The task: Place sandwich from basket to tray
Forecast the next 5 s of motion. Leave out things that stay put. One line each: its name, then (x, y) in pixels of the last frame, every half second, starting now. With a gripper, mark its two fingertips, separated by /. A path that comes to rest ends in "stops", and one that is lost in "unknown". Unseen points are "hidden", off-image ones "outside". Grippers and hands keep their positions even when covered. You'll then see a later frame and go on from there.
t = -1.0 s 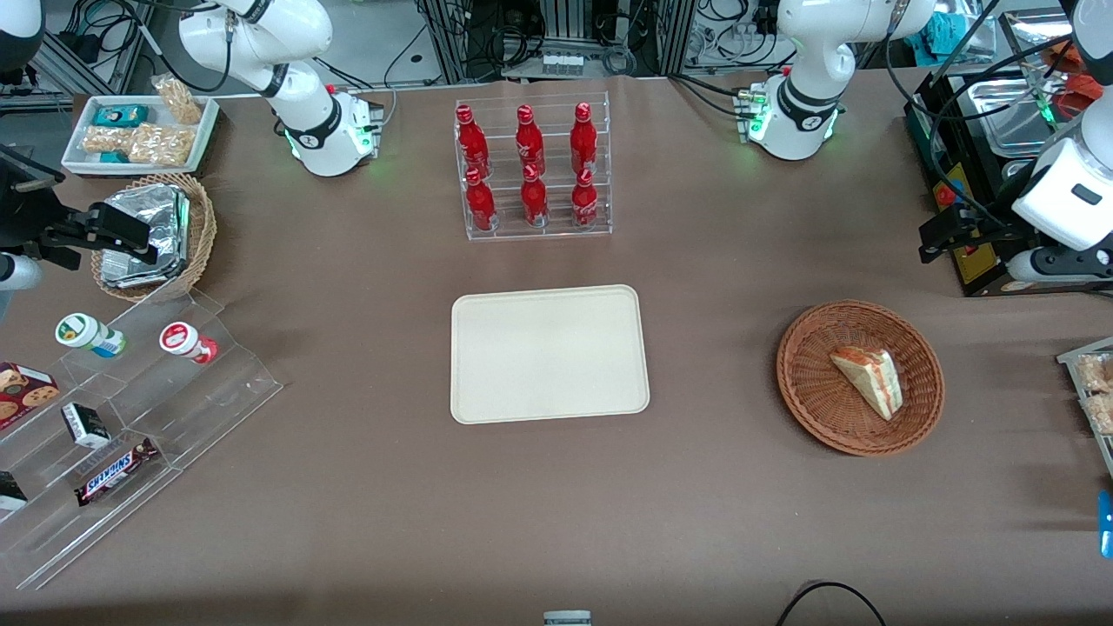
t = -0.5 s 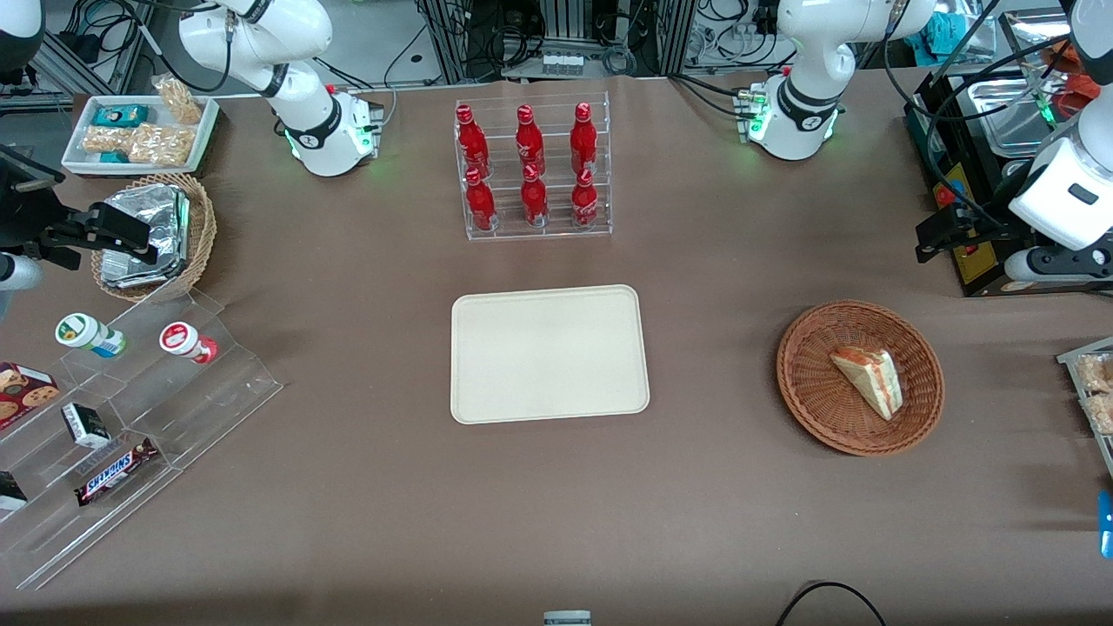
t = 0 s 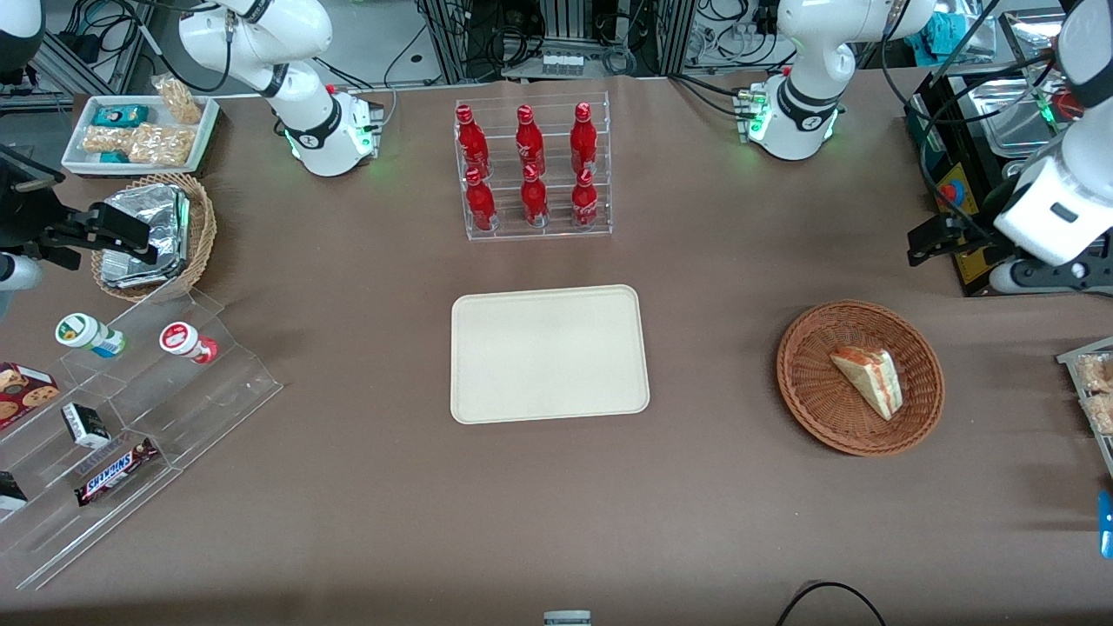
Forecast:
triangular sandwich: (871, 379) (871, 379) (871, 379) (871, 379) (866, 378) (816, 370) (678, 369) (588, 361) (559, 356) (553, 354) (550, 353)
gripper: (914, 260)/(983, 258) (885, 319)/(943, 314) (871, 353)/(918, 341) (870, 382)/(898, 351) (862, 374)/(876, 356) (823, 352)/(832, 351) (676, 341)/(683, 340) (575, 334)/(583, 333) (550, 333)/(557, 332) (534, 338)/(559, 333) (539, 322)/(589, 311)

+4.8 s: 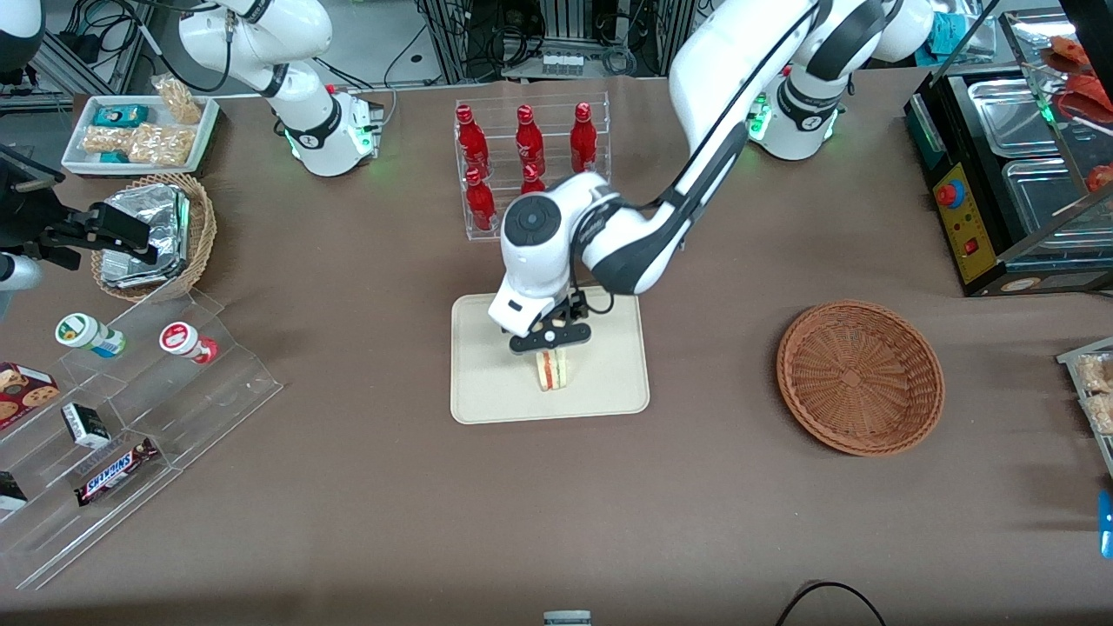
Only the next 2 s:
gripper: (523, 333)/(569, 324) (598, 321)/(648, 305) (705, 328)/(759, 315) (798, 299)/(857, 292) (874, 256)/(940, 259)

